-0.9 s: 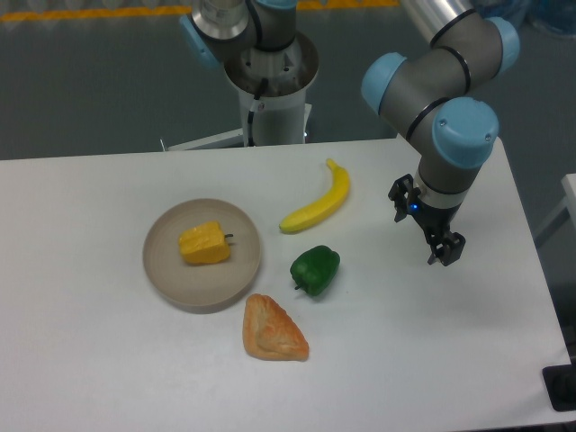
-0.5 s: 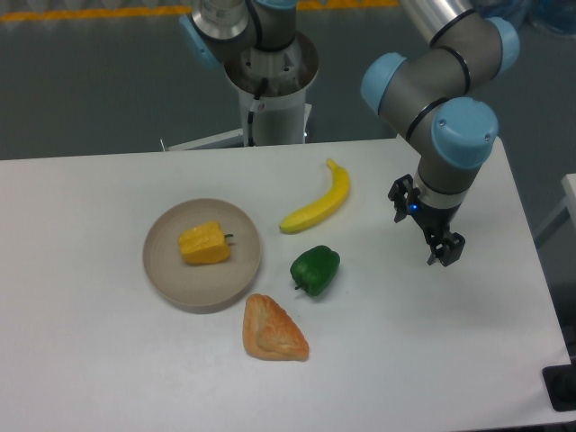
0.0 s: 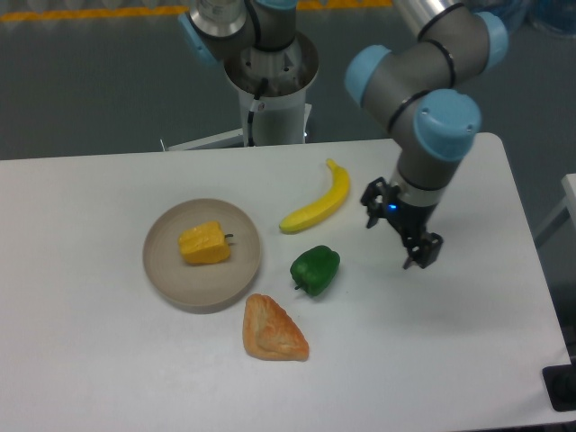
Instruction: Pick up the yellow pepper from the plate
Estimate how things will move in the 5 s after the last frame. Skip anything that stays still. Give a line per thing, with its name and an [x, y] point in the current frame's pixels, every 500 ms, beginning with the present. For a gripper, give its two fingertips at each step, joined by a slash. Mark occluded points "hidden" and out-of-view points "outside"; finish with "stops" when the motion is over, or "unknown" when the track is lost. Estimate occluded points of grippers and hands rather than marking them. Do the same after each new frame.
yellow bell pepper: [204, 244] [204, 244] [204, 244] [204, 244] [204, 244] [204, 247] [228, 244] [302, 230] [396, 220] [418, 231] [418, 231]
gripper: [409, 264]/[374, 227] [337, 251]/[307, 214] [254, 245]/[229, 207] [215, 252]/[196, 212] [212, 257]/[195, 218] [207, 256]/[200, 240] [221, 251]/[216, 242] [305, 233]/[297, 225] [406, 222]/[397, 214] [424, 234]/[418, 228] [423, 234]/[418, 227]

